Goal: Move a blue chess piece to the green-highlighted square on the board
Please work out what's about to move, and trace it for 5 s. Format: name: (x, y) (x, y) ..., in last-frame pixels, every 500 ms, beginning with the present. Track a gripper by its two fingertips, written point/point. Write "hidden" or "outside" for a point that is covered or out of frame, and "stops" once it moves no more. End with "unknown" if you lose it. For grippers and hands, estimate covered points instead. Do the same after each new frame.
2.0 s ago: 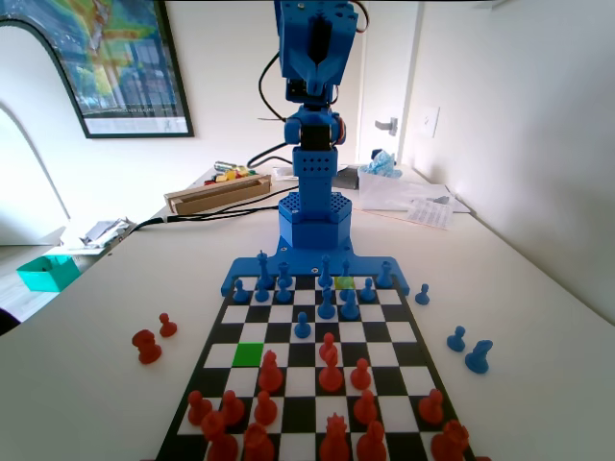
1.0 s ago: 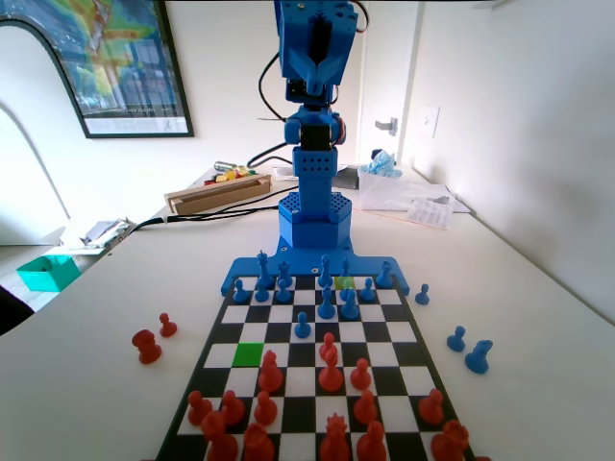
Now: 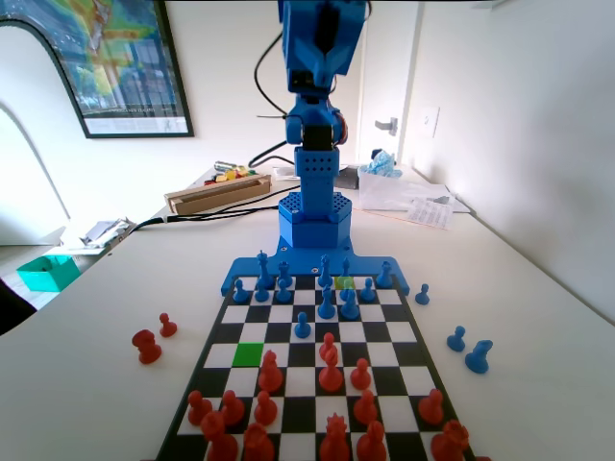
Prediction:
gripper: (315, 109)/(315, 109) (316, 146)/(316, 146) (316, 229)/(316, 229) (343, 257)/(343, 257) (345, 268)/(349, 270) (341, 269)/(349, 274) (339, 270)/(346, 275) (339, 275)/(348, 280) (337, 278)/(346, 284) (337, 281)/(346, 287) (339, 281)/(342, 283)

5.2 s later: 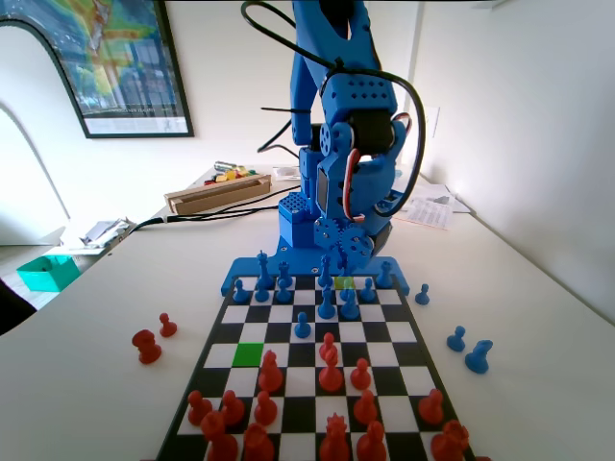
blue chess bishop: (345, 274) (341, 266) (338, 259) (299, 271) (257, 306) (246, 330) (244, 340) stops
gripper: (339, 281)/(341, 282) (340, 274)/(342, 276) (337, 266)/(339, 267) (296, 276)/(298, 277) (254, 311)/(255, 314) (244, 335)/(245, 337) (241, 353)/(242, 355) (243, 353)/(244, 356) (252, 345)/(258, 355) (253, 334)/(264, 350) (251, 287)/(259, 293)

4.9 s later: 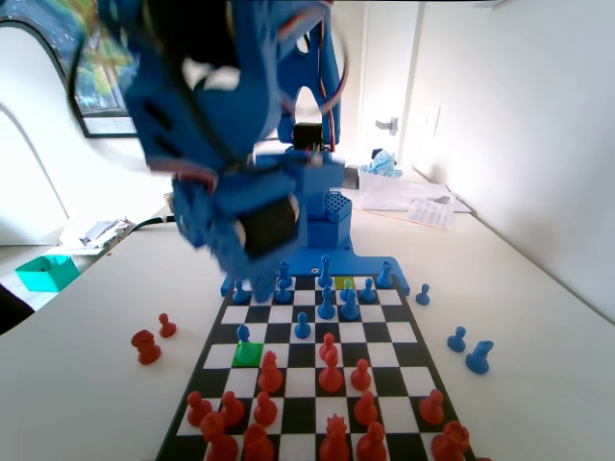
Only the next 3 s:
gripper: (250, 305)/(263, 317) (273, 186)/(273, 186) (295, 85)/(295, 85) (305, 111)/(305, 111) (307, 119)/(307, 119) (307, 111)/(307, 111) (307, 111)/(307, 111)

